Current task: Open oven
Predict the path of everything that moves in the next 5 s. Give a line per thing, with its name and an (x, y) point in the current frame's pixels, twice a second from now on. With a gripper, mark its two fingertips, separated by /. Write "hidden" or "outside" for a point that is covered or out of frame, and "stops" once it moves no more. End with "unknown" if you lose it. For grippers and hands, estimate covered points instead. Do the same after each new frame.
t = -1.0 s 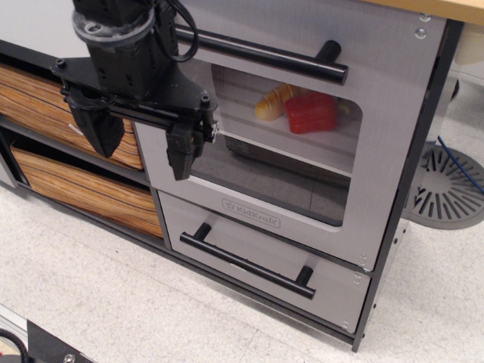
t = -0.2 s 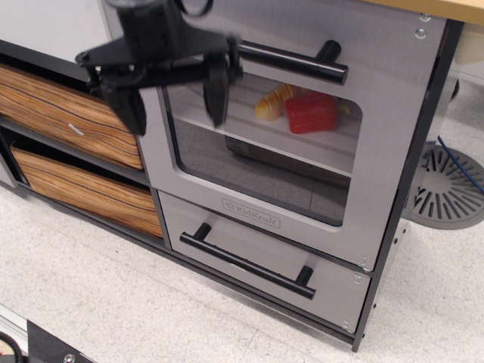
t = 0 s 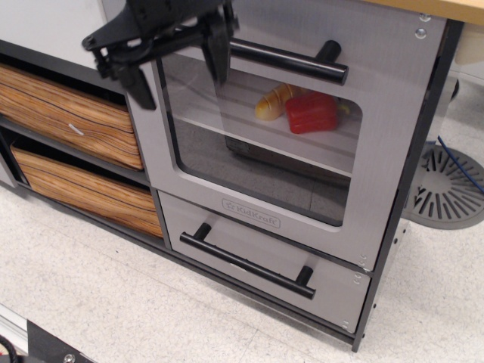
gray oven door with window and black handle: (264, 117) (264, 117) (264, 117) (256, 125) (247, 132) (246, 134) (244, 136) (243, 138) (242, 139) (241, 140) (235, 156)
black two-finger robot gripper: (151, 109)/(222, 84) (156, 85)/(206, 39) (178, 82)/(215, 36) (174, 98)/(217, 52) (169, 114)/(219, 68) (117, 133)/(176, 101) (64, 152)/(134, 134) (22, 150)/(74, 135) (0, 124)/(32, 105) (0, 86)/(35, 66) (9, 81)/(65, 64)

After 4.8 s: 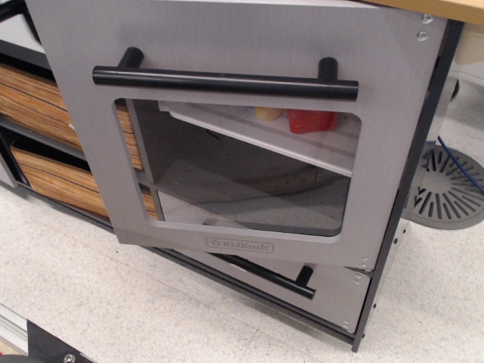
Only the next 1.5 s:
gray oven door with window and black handle: (240, 141) (227, 179) (230, 204) (230, 207)
black two-finger robot gripper: (0, 68)/(48, 51) (23, 100)/(89, 84) (54, 128)/(129, 112) (117, 131)/(193, 113)

